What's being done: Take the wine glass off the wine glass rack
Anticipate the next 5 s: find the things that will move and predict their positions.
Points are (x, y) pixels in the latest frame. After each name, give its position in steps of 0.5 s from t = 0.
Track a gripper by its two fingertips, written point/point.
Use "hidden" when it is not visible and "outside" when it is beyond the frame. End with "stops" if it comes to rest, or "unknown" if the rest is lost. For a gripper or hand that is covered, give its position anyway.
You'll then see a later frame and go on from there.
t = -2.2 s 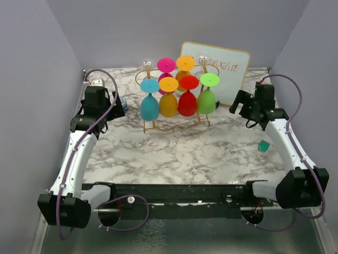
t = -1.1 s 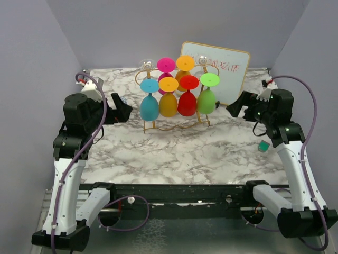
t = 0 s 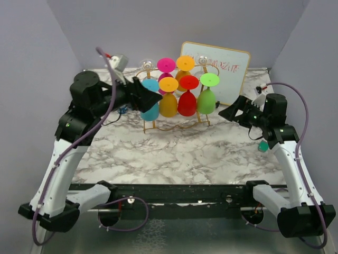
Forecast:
green wine glass: (208, 95) (208, 95) (208, 95) (208, 95) (208, 95) (208, 93) (208, 91) (207, 92) (207, 93) (208, 99) (212, 105)
robot's left gripper: (149, 90)/(162, 95) (206, 87)/(222, 99) (194, 91)/(212, 102) (189, 87)/(209, 98) (185, 86)/(206, 97) (183, 88)/(204, 98) (179, 87)/(200, 96) (181, 88)/(202, 97) (181, 88)/(202, 96) (184, 89)/(204, 97) (188, 90)/(207, 100)
robot's right gripper: (220, 113)/(233, 118) (222, 99)/(231, 105) (220, 82)/(224, 89) (217, 81)/(221, 88) (217, 78)/(220, 85) (216, 80)/(217, 82) (216, 80)/(216, 80) (215, 81)/(215, 81) (216, 84)/(216, 84) (218, 89)/(218, 89) (218, 97)/(218, 97)

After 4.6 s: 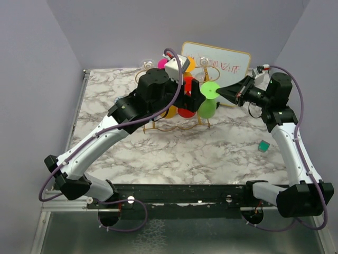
green wine glass: (209, 101) (213, 106) (216, 112) (215, 117) (213, 118) (211, 119) (210, 120) (210, 131) (208, 135) (205, 137) (202, 139)
robot's left gripper: (185, 89)/(205, 97) (189, 91)/(207, 100) (193, 105)/(208, 114) (203, 115)/(212, 122) (209, 116)/(214, 121) (211, 123)/(211, 123) (211, 123)/(211, 123) (209, 140)/(209, 140) (203, 152)/(203, 152) (196, 158)/(196, 158) (190, 155)/(190, 155)
robot's right gripper: (217, 91)/(217, 91) (219, 99)/(219, 99) (222, 110)/(222, 110) (221, 118)/(221, 118) (220, 120)/(220, 120) (219, 121)/(219, 121) (218, 124)/(221, 118) (219, 107)/(230, 109) (215, 112)/(221, 115) (215, 119)/(215, 118) (211, 125)/(210, 123)

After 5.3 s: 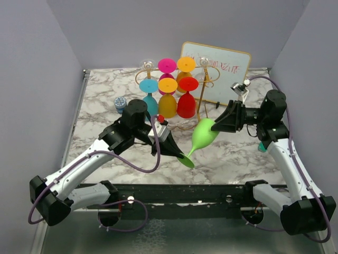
green wine glass: (202, 139) (204, 139) (202, 132) (208, 125) (220, 119) (233, 113) (239, 108) (237, 107) stops
robot's left gripper: (185, 157)/(185, 157) (180, 156)/(180, 156) (184, 144)/(178, 157) (182, 137)/(177, 158) (184, 131)/(184, 148) (180, 117)/(185, 134) (175, 111)/(183, 128) (170, 111)/(179, 127) (170, 111)/(180, 127) (170, 110)/(180, 126) (169, 109)/(181, 123)
robot's right gripper: (211, 128)/(210, 126) (212, 130)/(212, 130) (211, 128)/(211, 128) (210, 119)/(210, 119) (224, 115)/(224, 115) (236, 106)/(236, 106) (236, 98)/(236, 98) (232, 99)/(232, 99) (229, 100)/(234, 100) (227, 99)/(236, 99) (232, 93)/(242, 95)

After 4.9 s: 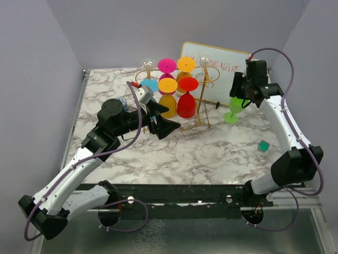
robot's left gripper: (170, 109)/(181, 124) (168, 105)/(181, 117) (162, 99)/(177, 109) (162, 100)/(177, 110) (163, 100)/(178, 110) (165, 101)/(179, 111) stops
robot's right gripper: (231, 93)/(241, 94) (227, 101)/(236, 104) (209, 109)/(212, 114) (207, 87)/(208, 92) (196, 88)/(198, 91) (196, 86)/(198, 89) (196, 84)/(198, 88) (198, 82)/(200, 86) (204, 81)/(206, 87) (198, 87)/(201, 93) (199, 84)/(201, 89)

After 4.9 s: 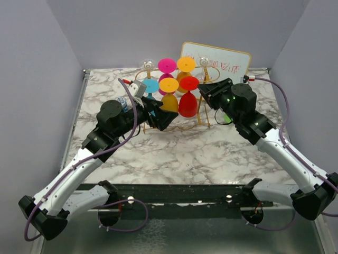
red wine glass: (189, 98) (189, 98) (190, 98) (189, 98) (190, 97) (191, 96) (191, 97) (191, 99) (191, 107) (194, 116) (193, 119)
robot's left gripper: (164, 103)/(178, 113) (164, 104)/(178, 114) (164, 104)/(178, 114) (164, 104)/(178, 114) (164, 104)/(178, 114) (164, 105)/(178, 114) (164, 105)/(178, 114) (164, 105)/(178, 114) (165, 104)/(178, 113) (177, 107)/(187, 117) (187, 115)/(190, 122)
robot's right gripper: (199, 85)/(201, 90) (197, 85)/(198, 87) (197, 83)/(198, 85) (196, 84)/(197, 86) (196, 84)/(197, 85) (201, 85)/(201, 86) (199, 87)/(199, 87) (197, 90)/(197, 90) (198, 96)/(198, 97) (198, 111)/(198, 111) (196, 117)/(196, 117)

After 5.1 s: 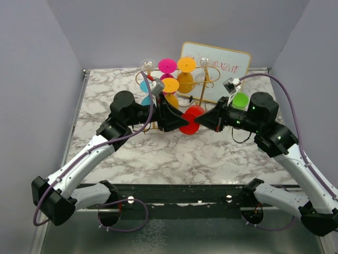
red wine glass: (192, 120) (190, 121) (190, 123) (200, 136) (199, 132) (202, 134) (203, 136) (204, 139) (204, 137) (205, 132) (204, 127)
robot's left gripper: (187, 116)/(190, 122) (189, 122)/(189, 123) (190, 126)/(190, 126) (197, 141)/(197, 141) (192, 146)/(192, 146) (193, 150)/(193, 150) (193, 152)/(193, 152) (189, 158)/(189, 158) (185, 157)/(185, 157) (190, 148)/(183, 163) (188, 132)/(185, 156)
robot's right gripper: (195, 119)/(195, 119) (195, 120)/(195, 120) (194, 124)/(199, 119) (206, 105)/(217, 104) (218, 108)/(220, 112) (217, 112)/(216, 113) (214, 121)/(210, 120) (213, 124)/(210, 124) (212, 124)/(211, 124) (212, 123)/(212, 123) (209, 118)/(209, 118)

